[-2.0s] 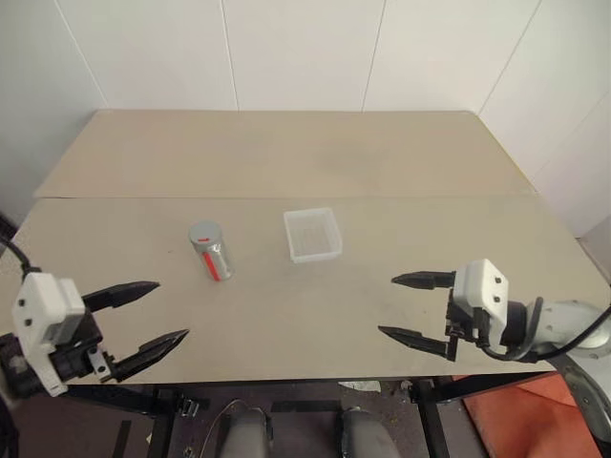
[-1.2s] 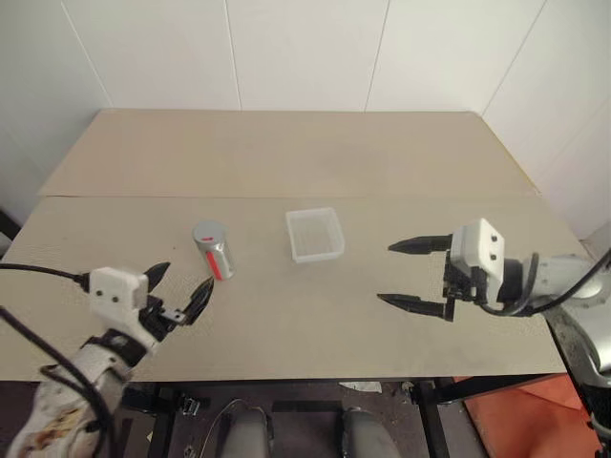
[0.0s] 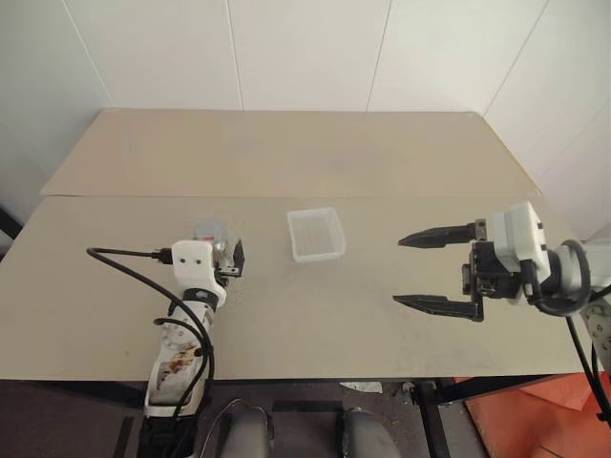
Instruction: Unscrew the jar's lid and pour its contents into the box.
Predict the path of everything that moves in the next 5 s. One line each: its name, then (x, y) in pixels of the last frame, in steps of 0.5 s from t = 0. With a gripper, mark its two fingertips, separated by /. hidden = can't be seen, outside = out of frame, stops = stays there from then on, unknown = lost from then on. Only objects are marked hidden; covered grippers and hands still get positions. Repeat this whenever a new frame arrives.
silver jar with red stripe: (216, 252) (221, 246) (245, 219) (274, 235) (281, 239) (285, 270) (279, 268) (261, 252) (267, 248) (251, 246) (248, 247)
gray lid with red mark: (210, 233) (217, 226) (238, 191) (270, 204) (278, 209) (285, 244) (276, 240) (256, 223) (262, 219) (246, 218) (243, 218)
left gripper: (199, 239)/(241, 239) (205, 232)/(234, 230) (243, 198)/(266, 213) (281, 213)/(293, 237) (291, 217)/(299, 244) (298, 250)/(301, 281) (291, 249)/(293, 279) (270, 230)/(278, 259) (275, 227)/(283, 254) (261, 225)/(269, 251) (258, 224)/(267, 252)
right gripper: (397, 243)/(392, 297) (394, 246)/(390, 302) (317, 184)/(295, 229) (283, 179)/(261, 219) (268, 188)/(252, 220) (258, 229)/(272, 268) (255, 224)/(282, 277) (274, 201)/(276, 253) (252, 191)/(235, 232) (263, 193)/(246, 233) (299, 191)/(282, 231)

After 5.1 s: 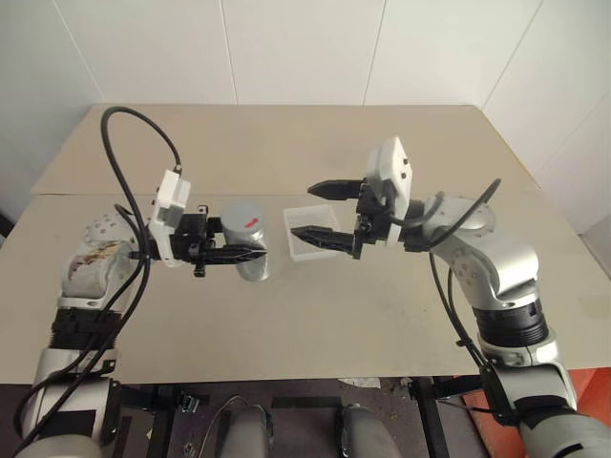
silver jar with red stripe: (248, 247) (267, 247) (268, 248) (260, 247) (262, 249) (264, 249) (260, 248) (256, 247) (255, 247) (264, 248) (263, 247)
gray lid with red mark: (243, 219) (262, 217) (263, 219) (255, 219) (257, 220) (259, 220) (255, 220) (252, 220) (251, 220) (259, 220) (259, 219)
left gripper: (258, 224)/(267, 252) (275, 226)/(284, 251) (276, 227)/(285, 253) (268, 226)/(277, 252) (270, 228)/(280, 253) (273, 228)/(282, 254) (269, 227)/(278, 253) (265, 226)/(275, 252) (264, 226)/(274, 252) (273, 227)/(281, 253) (272, 227)/(281, 253)
right gripper: (307, 190)/(290, 230) (254, 180)/(236, 227) (248, 185)/(229, 227) (270, 185)/(252, 228) (282, 176)/(264, 221) (273, 180)/(256, 226) (282, 180)/(264, 223) (291, 180)/(273, 221) (297, 196)/(283, 239) (262, 190)/(245, 237) (250, 195)/(231, 238)

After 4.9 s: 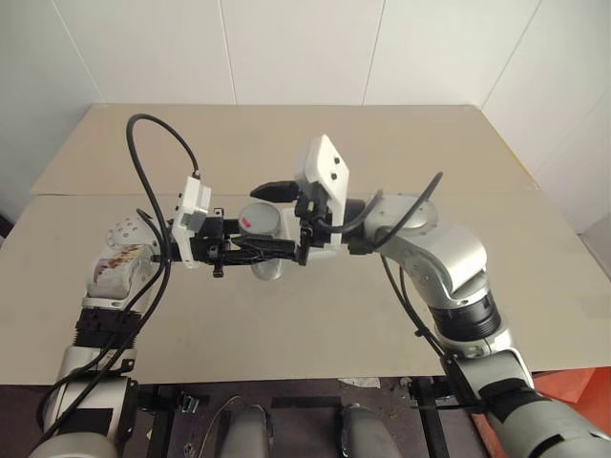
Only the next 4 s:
silver jar with red stripe: (264, 247) (263, 247) (260, 244) (256, 206) (267, 186) (317, 190) (301, 171) (262, 195) (250, 220)
gray lid with red mark: (259, 219) (258, 219) (302, 177) (390, 247) (390, 262) stops
small reddish-brown piece: hidden hidden hidden hidden hidden (322, 229) (317, 250) stops
left gripper: (272, 227)/(281, 253) (271, 227)/(281, 253) (269, 227)/(279, 254) (258, 188)/(276, 209) (268, 171)/(287, 191) (324, 184)/(335, 195) (305, 163)/(319, 174) (253, 180)/(276, 194) (239, 205)/(265, 213)
right gripper: (250, 194)/(230, 239) (247, 198)/(233, 233) (293, 156)/(277, 183) (390, 231)/(367, 245) (388, 236)/(361, 256) (356, 217)/(339, 246) (358, 212)/(340, 243) stops

